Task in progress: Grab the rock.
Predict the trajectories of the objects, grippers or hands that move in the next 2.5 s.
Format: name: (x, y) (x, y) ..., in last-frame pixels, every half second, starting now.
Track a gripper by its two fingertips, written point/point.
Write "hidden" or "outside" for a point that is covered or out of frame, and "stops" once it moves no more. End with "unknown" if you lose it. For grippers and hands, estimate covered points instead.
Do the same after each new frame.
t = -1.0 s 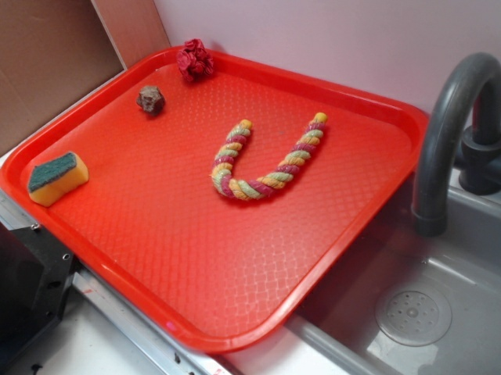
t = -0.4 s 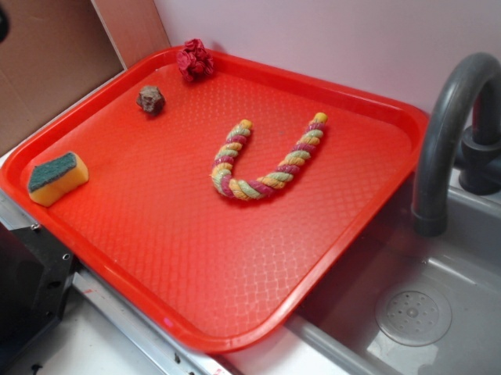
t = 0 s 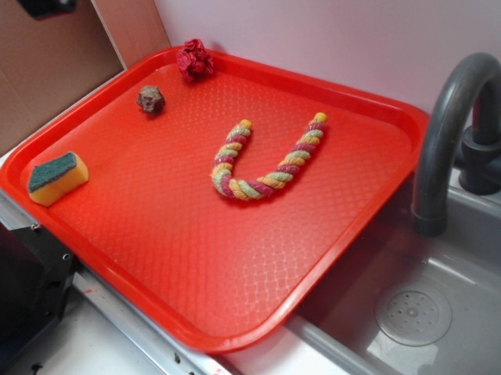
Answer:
robot's right gripper: outside/(56, 11) (66, 50)/(125, 36) (90, 71)/(144, 59) (108, 95)/(160, 85) (120, 103)/(168, 95) (134, 108)/(165, 102)

